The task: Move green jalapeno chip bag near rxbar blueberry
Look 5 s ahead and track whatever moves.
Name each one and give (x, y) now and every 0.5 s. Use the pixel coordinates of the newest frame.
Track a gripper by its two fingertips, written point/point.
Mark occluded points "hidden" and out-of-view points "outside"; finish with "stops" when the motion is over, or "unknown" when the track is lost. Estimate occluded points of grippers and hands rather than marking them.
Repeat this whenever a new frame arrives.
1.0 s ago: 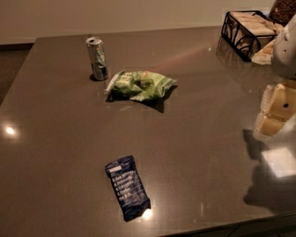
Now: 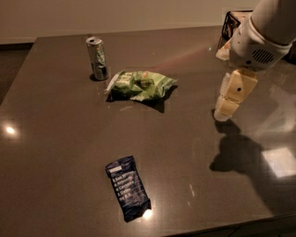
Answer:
green jalapeno chip bag: (141, 86) (141, 86) (141, 86) (140, 86) (140, 86) (141, 88) (147, 95) (157, 102) (163, 116) (161, 137) (163, 147)
robot gripper with tan fingers: (220, 118)/(217, 56) (191, 113)/(192, 58) (166, 111)/(173, 62) (160, 110)/(165, 68) (154, 109)/(158, 75) (153, 105)/(155, 81) (162, 95)/(162, 86) (174, 98)/(173, 90) (183, 109)/(179, 99) (183, 127)/(178, 115) (185, 137)/(174, 113)

